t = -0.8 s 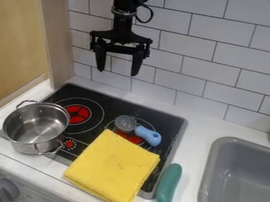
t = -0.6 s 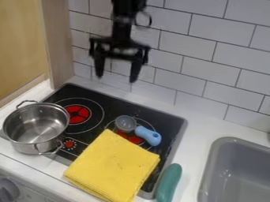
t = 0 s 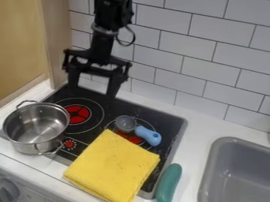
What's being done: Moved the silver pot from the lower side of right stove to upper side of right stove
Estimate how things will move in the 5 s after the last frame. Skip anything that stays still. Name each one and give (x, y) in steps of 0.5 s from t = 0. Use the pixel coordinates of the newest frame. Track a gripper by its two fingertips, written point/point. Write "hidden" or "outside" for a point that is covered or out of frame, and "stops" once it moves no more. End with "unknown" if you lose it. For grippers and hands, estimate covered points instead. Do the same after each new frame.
silver pot: (36, 128) (36, 128) (36, 128) (35, 129) (30, 126) (24, 123) (36, 103) (65, 94) (81, 94) (86, 94) (86, 94)
black robot gripper: (72, 93)/(110, 100) (49, 112)/(87, 113) (43, 127)/(79, 119) (45, 138)/(73, 127) (48, 132)/(66, 125) (50, 122)/(59, 120) (61, 102)/(67, 101) (85, 95)/(90, 93) (100, 95)/(106, 94) (102, 95)/(111, 93) (92, 73)/(118, 70)

